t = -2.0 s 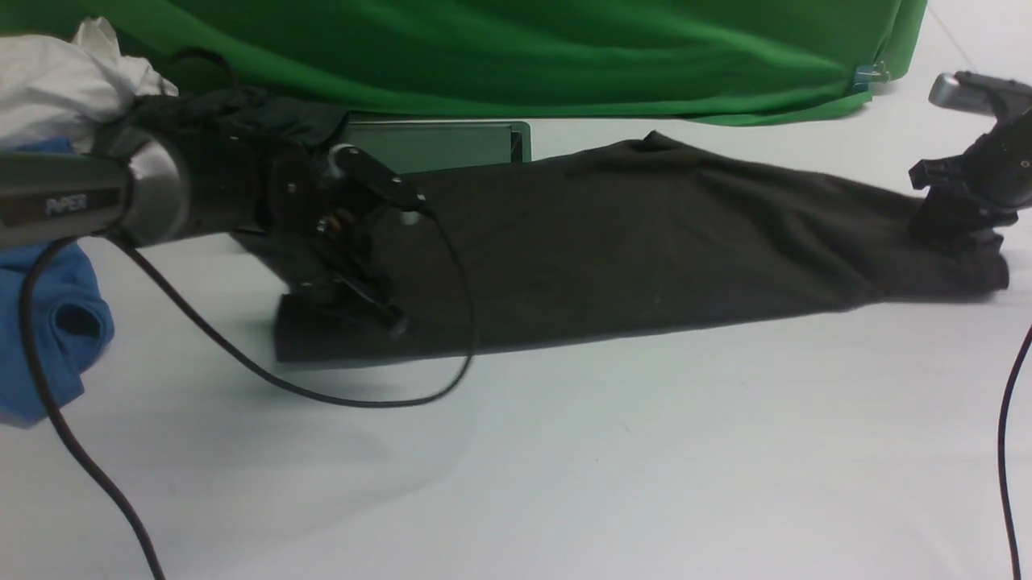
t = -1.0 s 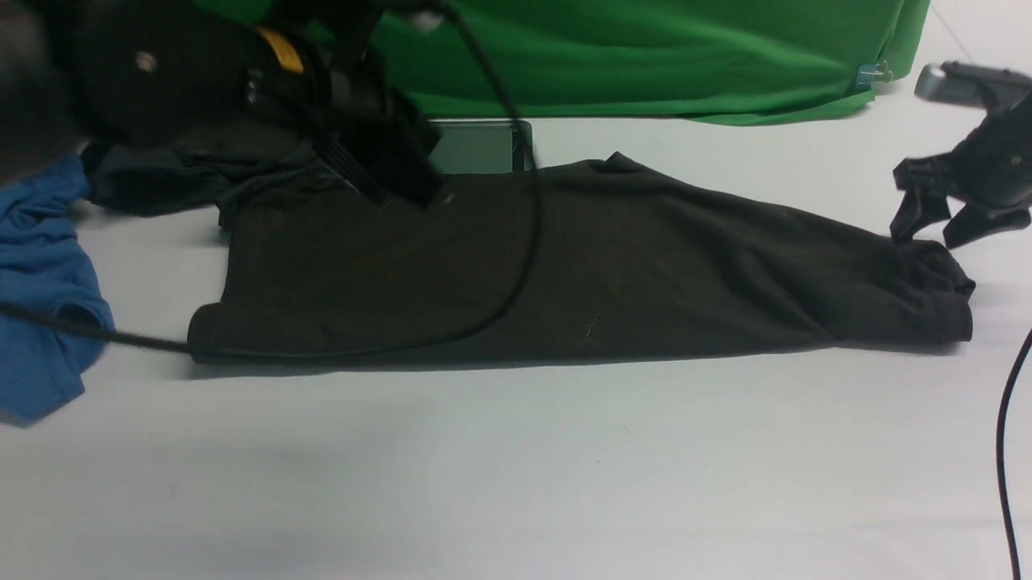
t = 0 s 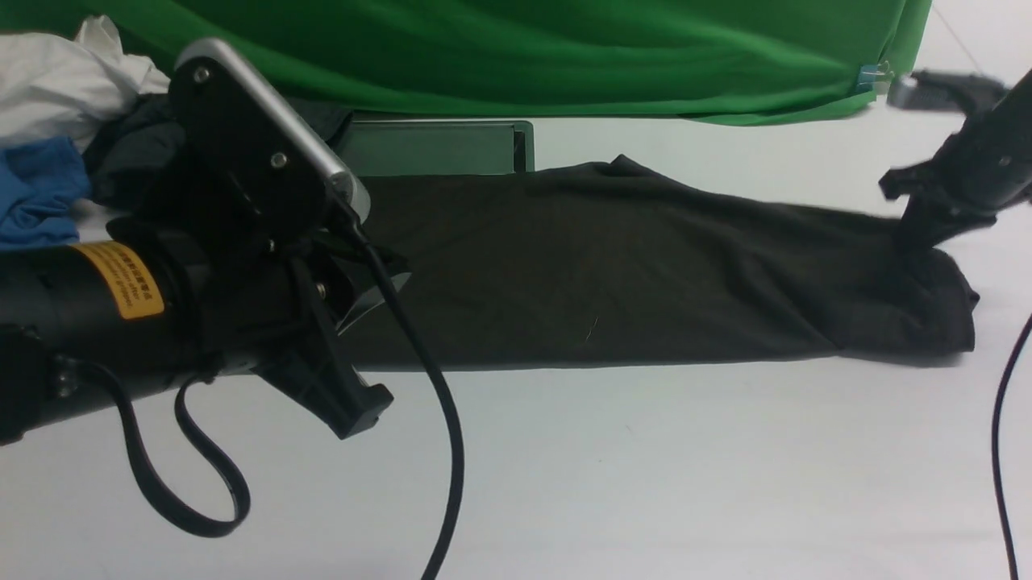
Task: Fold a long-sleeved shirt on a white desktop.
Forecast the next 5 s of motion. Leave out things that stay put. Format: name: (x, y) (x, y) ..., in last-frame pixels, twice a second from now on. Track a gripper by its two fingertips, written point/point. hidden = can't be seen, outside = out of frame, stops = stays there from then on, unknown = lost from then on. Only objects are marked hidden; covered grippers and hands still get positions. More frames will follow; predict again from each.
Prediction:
dark long-sleeved shirt: (566, 267) (571, 266) (576, 264) (576, 264) (618, 268) (735, 275) (707, 265) (660, 266) (638, 273) (616, 280) (616, 280)
robot's left gripper: (388, 268)/(390, 270) (388, 268)/(390, 270) (387, 268)/(390, 271) (387, 268)/(390, 271) (383, 271)/(385, 273) (363, 259)/(365, 262) (360, 264)/(362, 266) stops
robot's right gripper: (900, 246)/(905, 246) (906, 200)/(911, 200) (913, 202)/(976, 199) (916, 260)/(987, 270) (951, 252)/(957, 253) outside (817, 65)/(823, 67) (622, 95)/(628, 97) (524, 156)/(530, 157) (472, 127)/(524, 146) (643, 166)/(646, 165)

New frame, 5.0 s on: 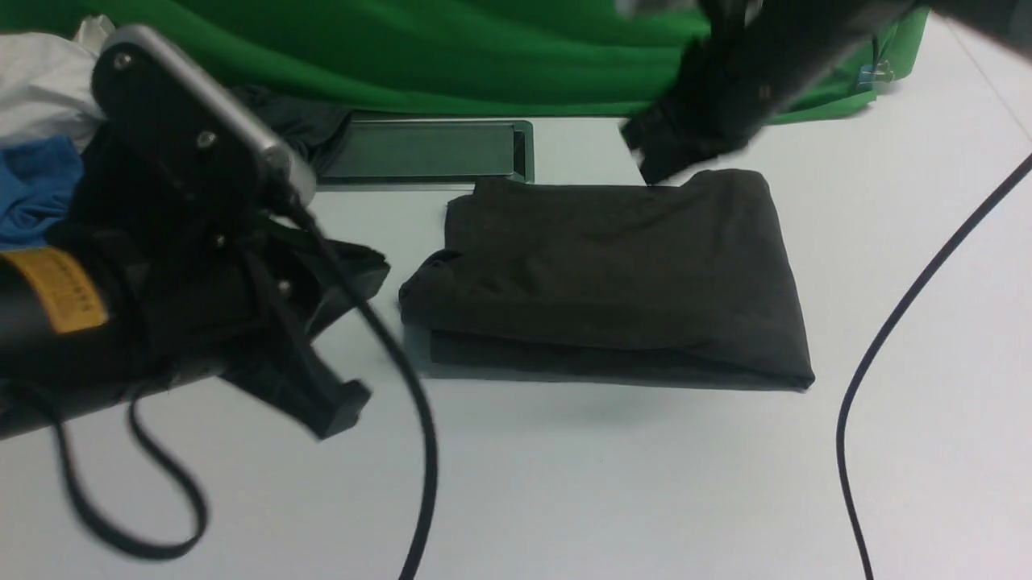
robot's left gripper: (362, 270)/(364, 273) (500, 267)/(502, 268) (473, 350)/(475, 351) (427, 138)/(429, 140) (88, 256)/(92, 258) (103, 386)/(107, 388) stops
robot's right gripper: (643, 166)/(646, 165) (757, 234)/(759, 233) (754, 213)/(757, 212) (744, 189)/(749, 188) (909, 177)/(916, 176) outside outside outside outside stops

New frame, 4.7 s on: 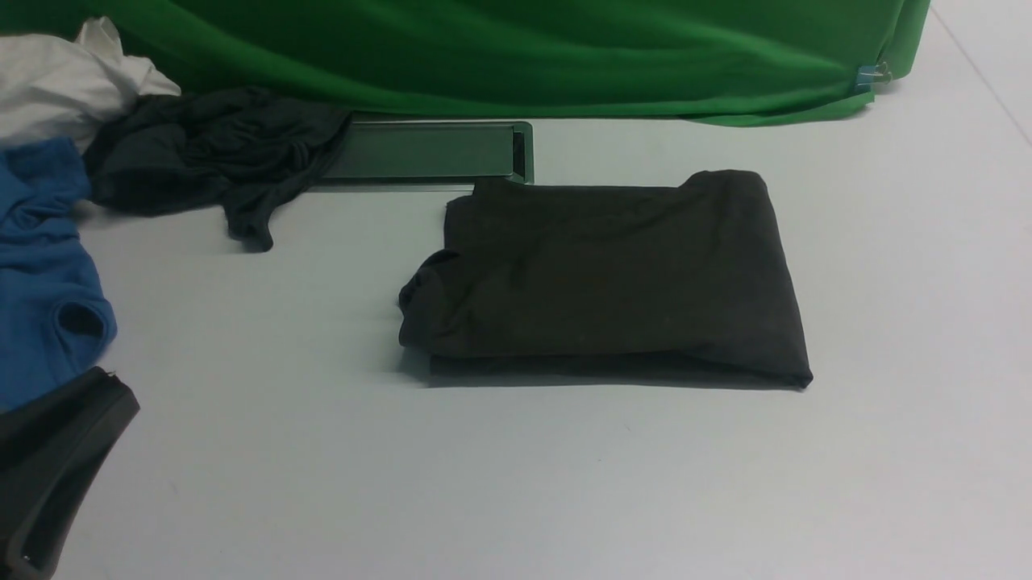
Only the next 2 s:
robot's left gripper: (107, 390)/(111, 393) (100, 384)/(104, 387) outside (87, 491)/(90, 492) (91, 492)/(94, 492)

